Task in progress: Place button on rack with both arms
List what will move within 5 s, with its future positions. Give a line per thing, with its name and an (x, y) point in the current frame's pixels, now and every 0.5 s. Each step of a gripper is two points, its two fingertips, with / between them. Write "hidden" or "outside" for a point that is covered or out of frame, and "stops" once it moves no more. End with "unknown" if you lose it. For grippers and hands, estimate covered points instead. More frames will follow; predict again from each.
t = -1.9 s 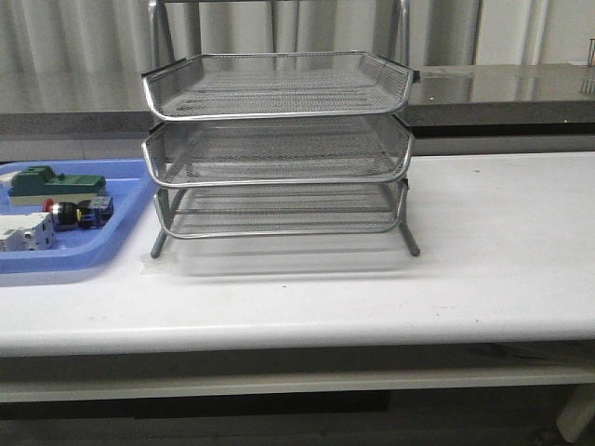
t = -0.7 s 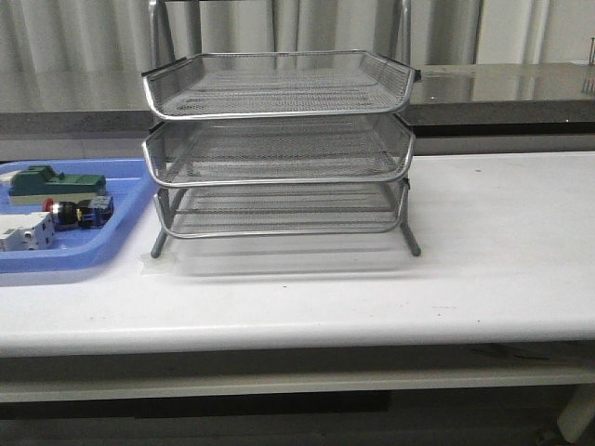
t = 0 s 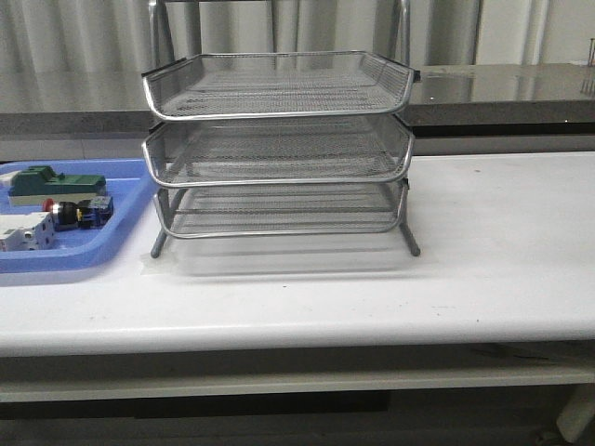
silver mesh sliding tray: (278, 151) (278, 151) (278, 151) (278, 151) (278, 151) (277, 150) (275, 156) (276, 173) (277, 183) stops
robot's right gripper: outside outside (494, 68)/(536, 107) (417, 127)/(448, 161) (383, 138)/(409, 170) (382, 159)/(391, 171) (383, 175)/(388, 183) (410, 207)/(417, 215) (419, 223)/(432, 239) (430, 158)/(471, 199) (576, 176)/outside

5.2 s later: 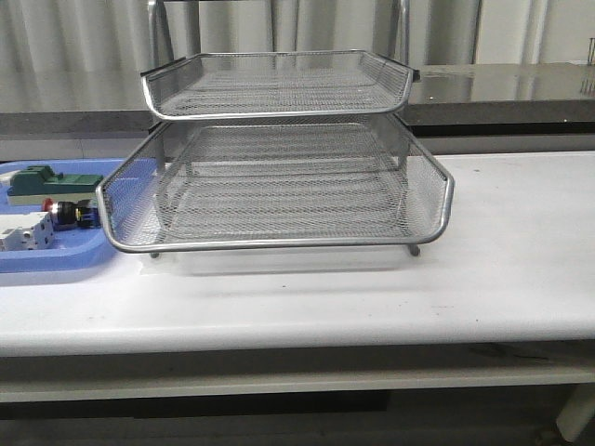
robot's left gripper: outside outside outside outside outside outside outside outside outside outside (20, 107)/(34, 133)

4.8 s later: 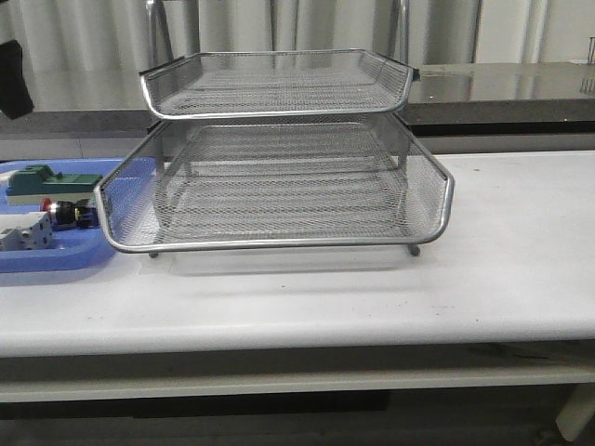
red-capped push button switch: (78, 213) (78, 213) (78, 213) (78, 213) (78, 213) (78, 213) (77, 193) (58, 144) hidden hidden hidden
robot's left gripper: outside/(12, 105) (44, 146)/(55, 171) (59, 169)/(69, 194) (66, 188)/(75, 213) (72, 199)/(80, 225) (77, 204)/(85, 229) (81, 199)/(85, 212) (60, 144)/(68, 154) (17, 66)/(31, 73) outside outside

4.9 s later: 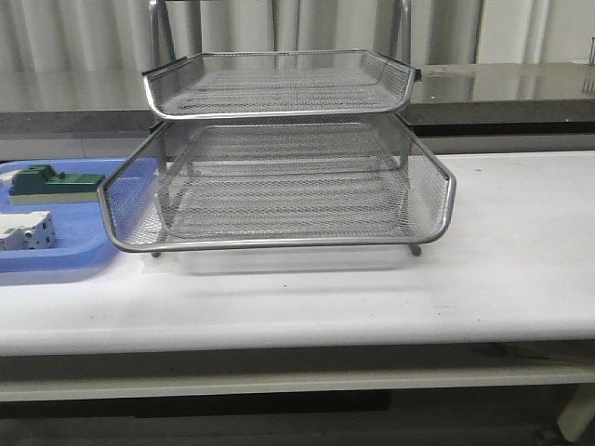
red-capped push button switch: hidden hidden (260, 153) (270, 180) (275, 193) stops
robot's left gripper: outside (202, 59)/(216, 68) (274, 169)/(286, 183) (272, 173)/(292, 196) (268, 171)/(295, 201) (264, 157)/(294, 189) (216, 75)/(247, 97) outside outside outside outside

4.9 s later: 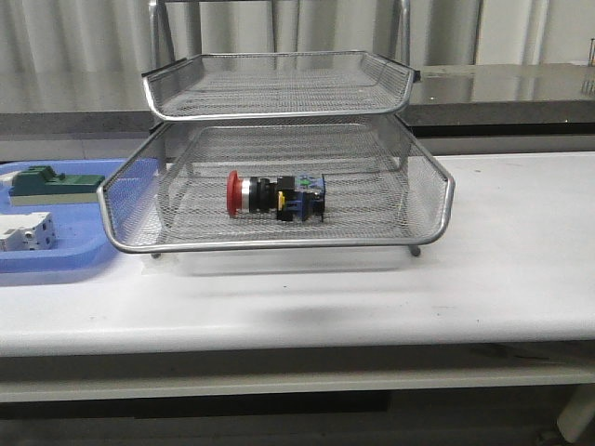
silver mesh sliding tray: (276, 185) (276, 185) (276, 185) (276, 185) (276, 185) (276, 185) (277, 185) (278, 179) (279, 158) (279, 150) (279, 150)
red-capped push button switch: (276, 195) (276, 195) (276, 195) (276, 195) (276, 195) (276, 195) (277, 195) (278, 187) (278, 160) (279, 151) (279, 151)
robot's right gripper: outside outside outside outside outside (469, 281)/(469, 281) (334, 310)/(334, 310) (327, 290)/(327, 290) (332, 219)/(332, 219) (343, 210)/(343, 210) (375, 168)/(375, 168)

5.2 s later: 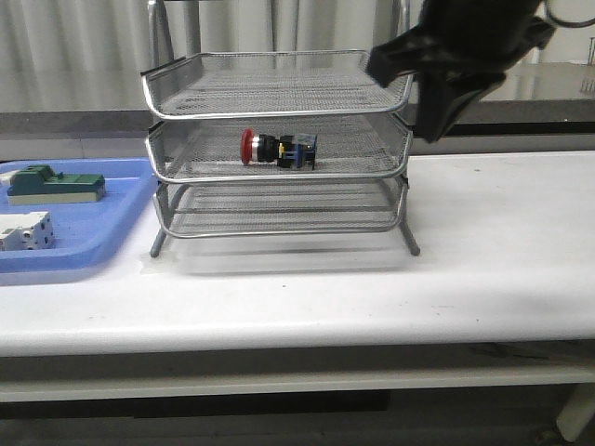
robot's right gripper: (435, 127)/(435, 127) outside outside outside outside outside outside outside stops

